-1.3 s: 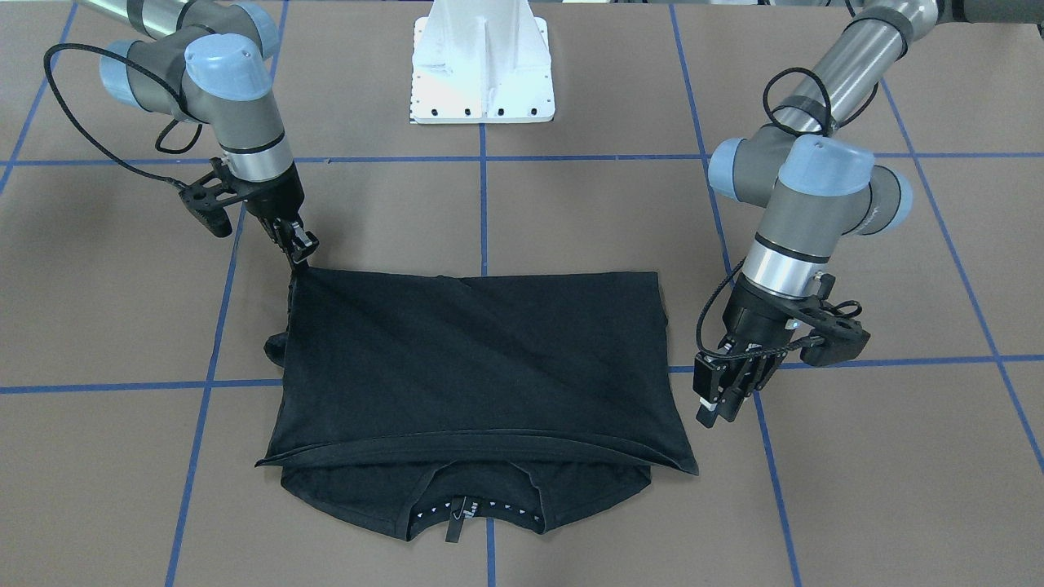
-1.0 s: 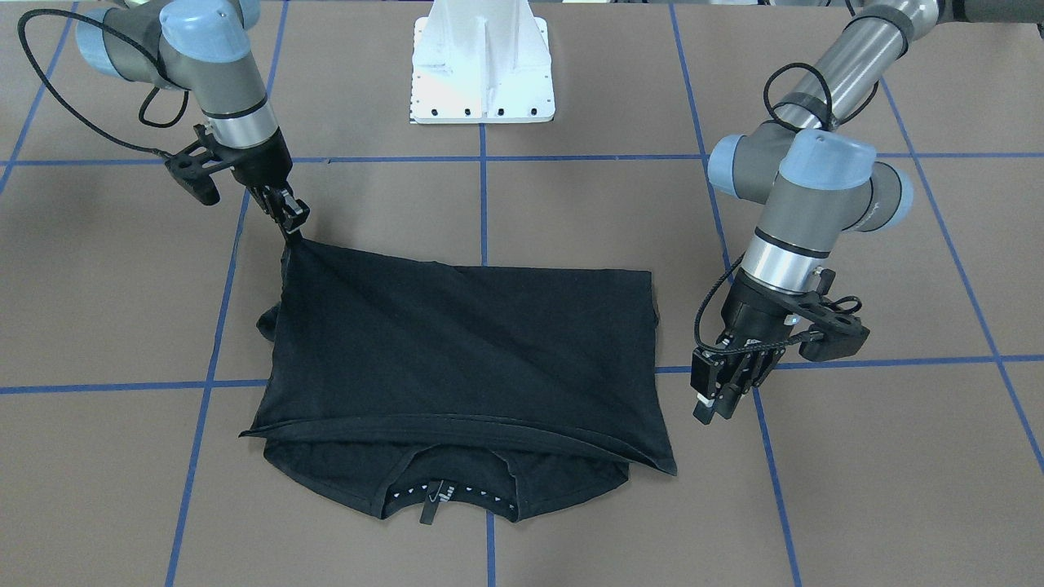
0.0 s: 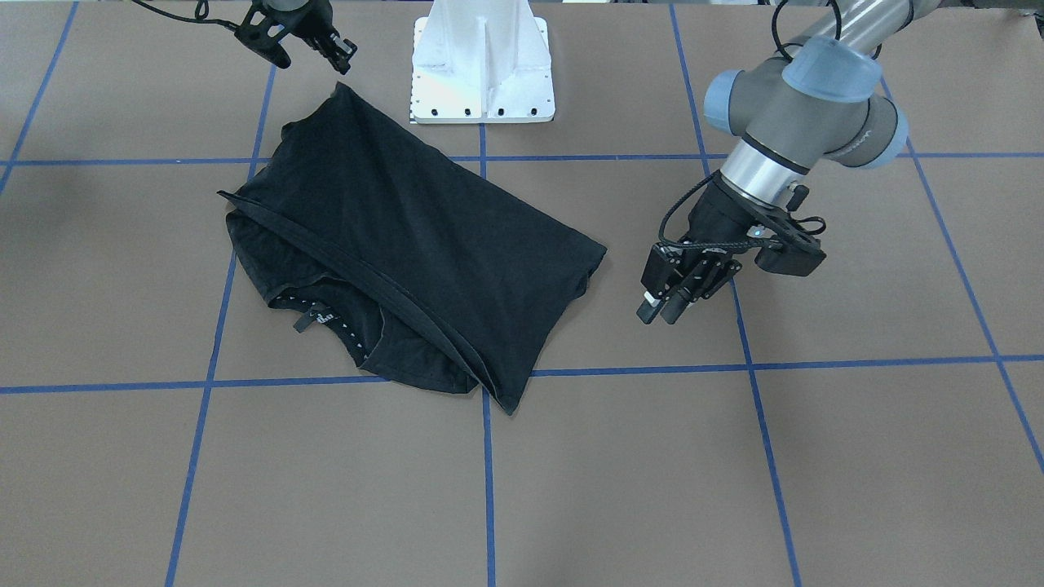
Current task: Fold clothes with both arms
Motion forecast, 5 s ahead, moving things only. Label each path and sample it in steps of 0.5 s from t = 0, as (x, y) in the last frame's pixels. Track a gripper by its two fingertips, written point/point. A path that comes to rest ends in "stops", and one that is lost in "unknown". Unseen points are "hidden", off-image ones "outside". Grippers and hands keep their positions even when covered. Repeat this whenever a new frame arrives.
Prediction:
black T-shirt: (411, 254) (411, 254) (411, 254) (411, 254) (411, 254) (411, 254) (411, 254) (411, 254) (427, 261) (456, 305) (485, 349)
robot's left gripper: (666, 321)/(645, 320) (617, 260)/(593, 263) (603, 235)/(579, 239) (604, 229)/(581, 234) (611, 236)/(590, 242) (612, 242)/(592, 248) (609, 247)/(591, 253) (603, 252)/(598, 254) (616, 267)/(615, 267) (661, 360)/(661, 360) (655, 500)/(655, 500)
robot's right gripper: (345, 74)/(342, 73) (357, 98)/(326, 76) (347, 159)/(316, 132) (327, 210)/(297, 183) (311, 237)/(280, 209) (308, 241)/(277, 213) stops

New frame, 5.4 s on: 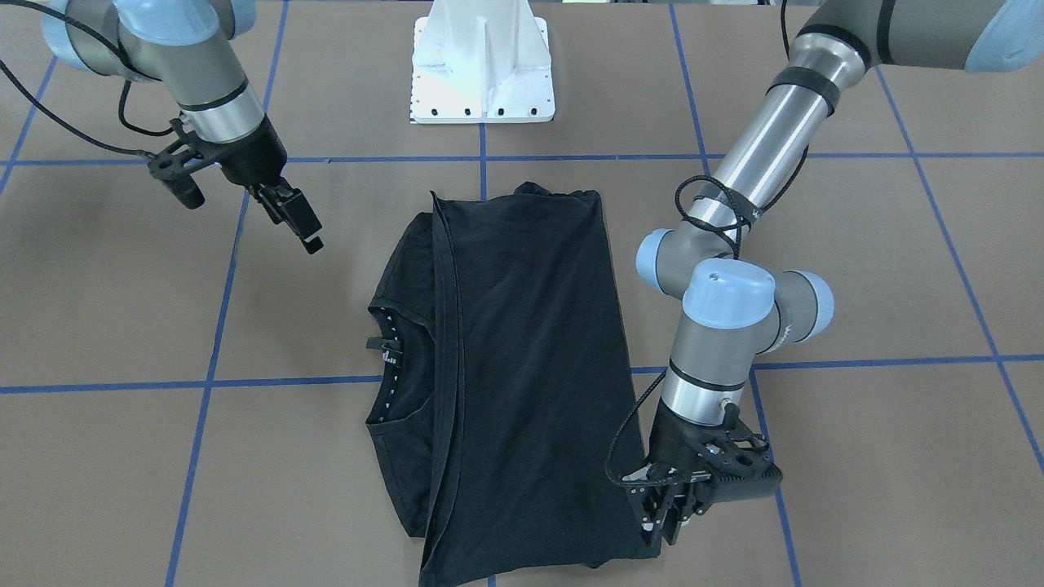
black T-shirt: (511, 388) (511, 388) (511, 388) (511, 388) (511, 388) (511, 388) (500, 368) (493, 354) stops
robot's left gripper: (668, 534)/(652, 536) (728, 441)/(671, 438) (763, 389)/(706, 385) (769, 384)/(712, 380) (772, 383)/(715, 380) (772, 383)/(716, 380) (770, 383)/(714, 380) (769, 382)/(713, 379) (769, 377)/(713, 373) (773, 369)/(717, 364) (776, 366)/(720, 361)
robot's right gripper: (326, 254)/(292, 228) (413, 229)/(367, 212) (450, 211)/(399, 209) (449, 213)/(416, 218) (447, 214)/(424, 218) (433, 214)/(432, 214) (409, 195)/(408, 195) (407, 187)/(395, 187) (418, 201)/(371, 202) (434, 218)/(380, 221) (423, 219)/(370, 225)

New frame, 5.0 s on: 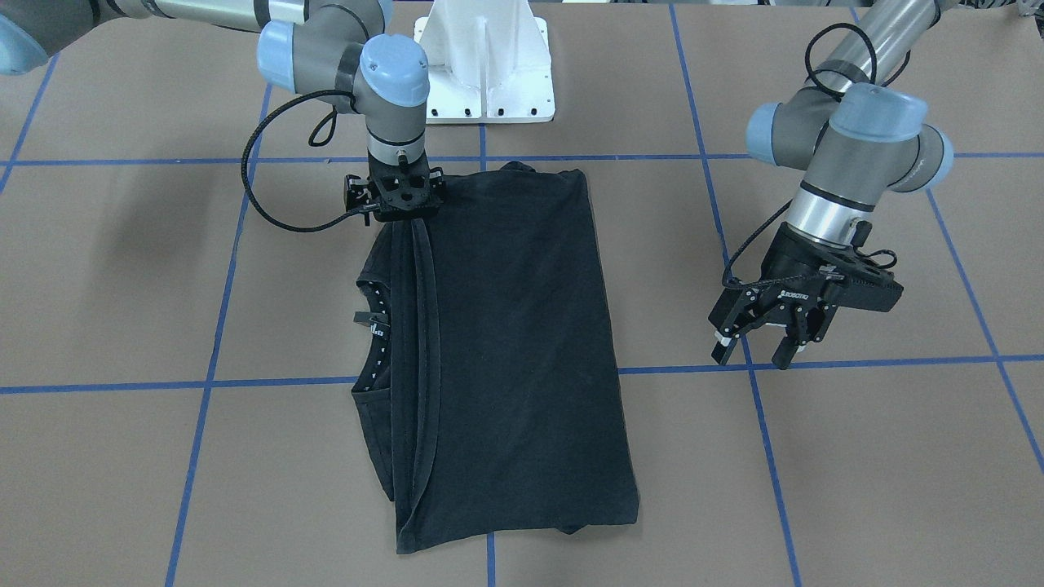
robot's left gripper: (776, 366)/(720, 361) (775, 364)/(719, 359) (770, 361)/(715, 354) (775, 335)/(721, 326) (784, 317)/(732, 307) (786, 315)/(733, 306) stops
robot's right gripper: (423, 219)/(370, 225) (411, 220)/(358, 226) (364, 209)/(309, 216) (406, 217)/(351, 224) (430, 234)/(376, 239) (425, 238)/(372, 243) (413, 246)/(360, 251) (378, 258)/(323, 264) (382, 256)/(323, 263) (428, 302)/(370, 308) (397, 345)/(336, 351)

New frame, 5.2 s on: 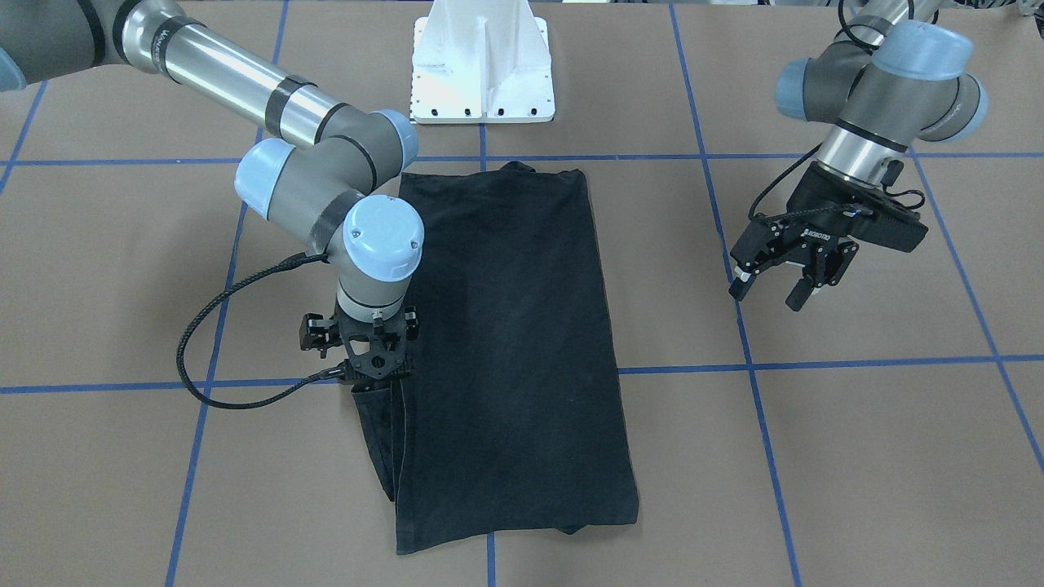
robot's left gripper: (789, 307)/(736, 297) (788, 305)/(735, 294) (785, 304)/(733, 293) (785, 304)/(732, 293) (785, 304)/(732, 293) (786, 304)/(733, 292) (786, 304)/(733, 292) (785, 302)/(732, 290) (785, 300)/(732, 289) (773, 296)/(724, 287) (675, 238)/(637, 229)
robot's right gripper: (385, 351)/(323, 357) (391, 309)/(329, 301) (421, 267)/(382, 239) (427, 231)/(403, 200) (431, 215)/(409, 185) (425, 217)/(403, 187) (423, 218)/(402, 191) (418, 214)/(408, 200) (417, 213)/(409, 204) (414, 202)/(412, 201) (394, 184)/(393, 182)

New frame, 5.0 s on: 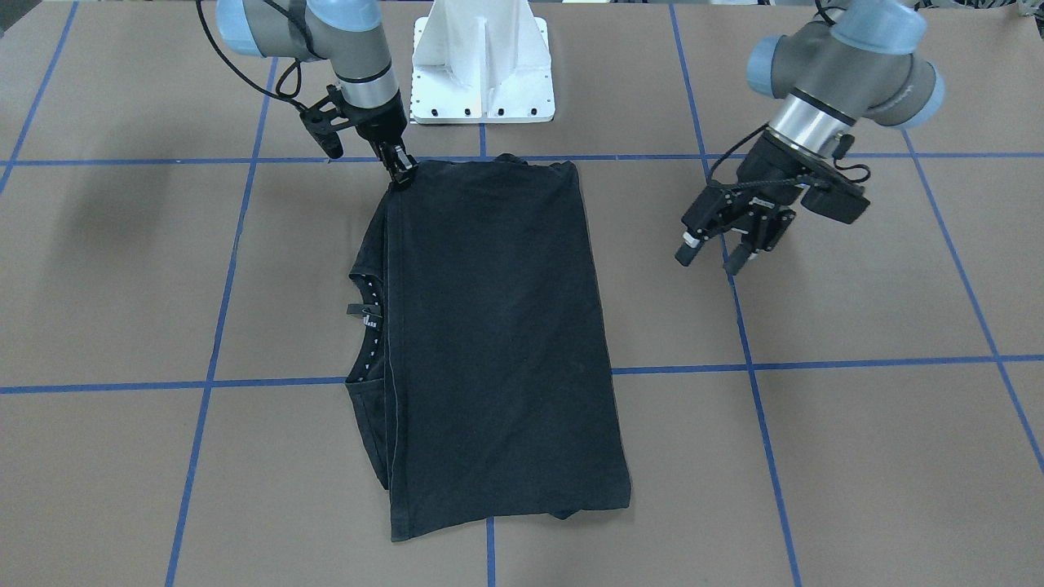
black T-shirt: (485, 344) (481, 339) (478, 334) (475, 329) (475, 329) (477, 313) (479, 296) (481, 278) (481, 247) (480, 215) (480, 199)
robot's left gripper: (673, 236)/(635, 227) (592, 171)/(556, 167) (577, 156)/(543, 158) (568, 158)/(542, 160) (556, 163)/(549, 164) (554, 159)/(554, 159) (560, 126)/(560, 126) (558, 83)/(558, 83) (557, 33)/(556, 33) outside (555, 40)/(555, 40)
robot's right gripper: (394, 184)/(392, 182) (388, 179)/(387, 178) (391, 177)/(389, 175) (391, 177)/(390, 175) (390, 177)/(389, 175) (390, 177)/(389, 175) (393, 164)/(392, 163) (396, 116)/(394, 115) (393, 61)/(391, 59) (381, 55)/(379, 53) (380, 106)/(379, 104)

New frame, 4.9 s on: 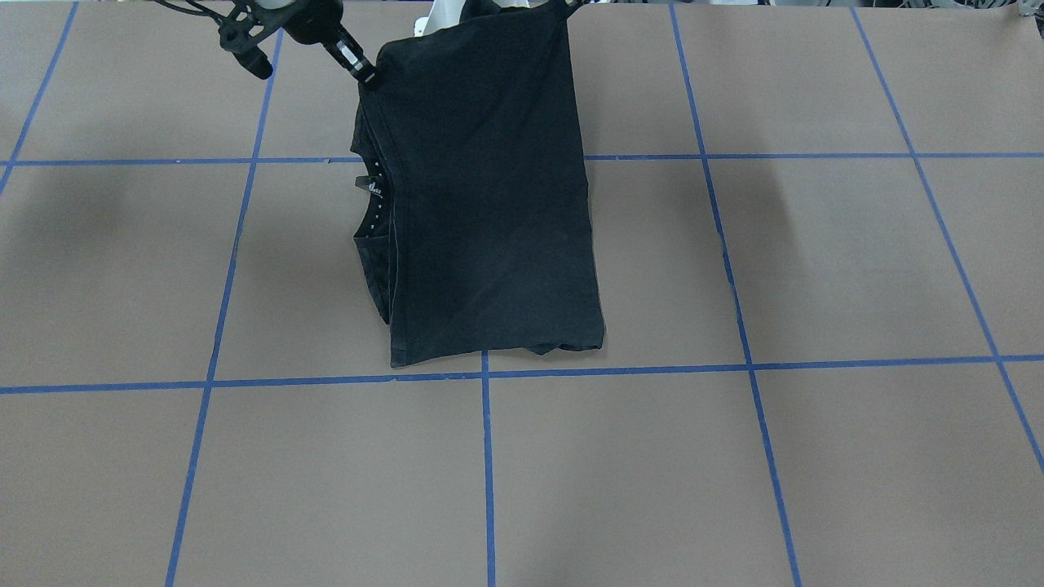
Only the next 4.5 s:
black T-shirt: (480, 192) (480, 216) (480, 243) (479, 268) stops
robot's left gripper: (557, 20)/(557, 20) (556, 82)/(556, 82) (558, 142)/(558, 142) (576, 249)/(575, 249) (652, 366)/(632, 376) (673, 354)/(634, 367) (731, 290)/(678, 280) (873, 264)/(809, 241) outside/(974, 220) outside
robot's right gripper: (378, 87)/(376, 85) (383, 141)/(382, 139) (381, 184)/(379, 182) (377, 252)/(376, 250) (378, 404)/(357, 376) (346, 413)/(311, 369) (210, 362)/(169, 331) (6, 325)/outside outside outside

